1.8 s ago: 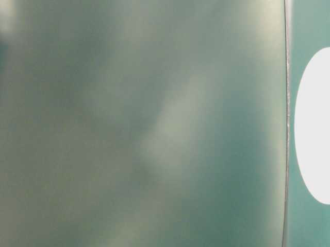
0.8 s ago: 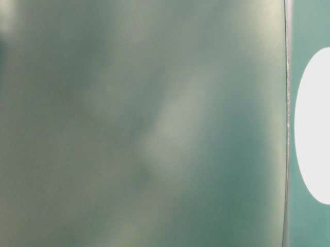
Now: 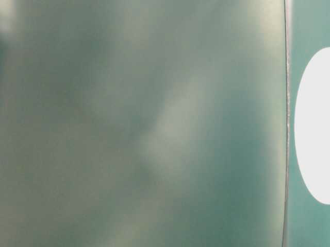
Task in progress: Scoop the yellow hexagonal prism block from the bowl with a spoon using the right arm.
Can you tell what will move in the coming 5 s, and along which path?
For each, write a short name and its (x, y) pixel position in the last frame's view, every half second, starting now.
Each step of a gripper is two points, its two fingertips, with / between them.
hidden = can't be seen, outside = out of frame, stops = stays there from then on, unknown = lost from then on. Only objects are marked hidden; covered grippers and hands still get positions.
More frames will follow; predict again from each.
red plastic spoon: hidden (307, 25) (267, 37) (234, 48) (243, 53) (264, 58) (285, 63) (291, 73) (293, 104) (288, 118) (289, 94)
robot's right gripper: outside outside outside (197, 20)/(207, 25) (226, 54)/(235, 57) (258, 55)/(261, 55) (295, 70)/(293, 70) (309, 88)/(305, 85) (302, 120)/(298, 113) (272, 125)/(271, 118) (266, 74)/(266, 74)

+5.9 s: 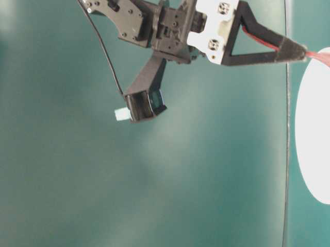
red plastic spoon: (291, 51) (297, 84) (303, 116) (302, 105) (286, 97) (255, 101) (210, 99) (176, 92) (169, 87) (168, 88) (166, 89)
yellow hexagonal block: hidden hidden hidden hidden (293, 150) (266, 154) (216, 152) (179, 145) (171, 141) (170, 141) (169, 142)
robot's right gripper: (301, 59)/(294, 58) (310, 108)/(302, 102) (296, 138)/(291, 128) (304, 118)/(298, 110) (281, 94)/(278, 88) (239, 99)/(242, 93) (187, 94)/(196, 90) (148, 76)/(163, 75) (147, 75)/(162, 74) (146, 75)/(161, 75) (145, 76)/(159, 75)

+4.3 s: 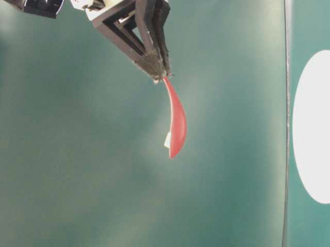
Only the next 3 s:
robot's right gripper: (146, 75)/(161, 75) (144, 76)/(159, 75) (143, 76)/(158, 75) (145, 76)/(160, 75) (145, 76)/(160, 75) (144, 77)/(159, 76) (140, 78)/(155, 77)

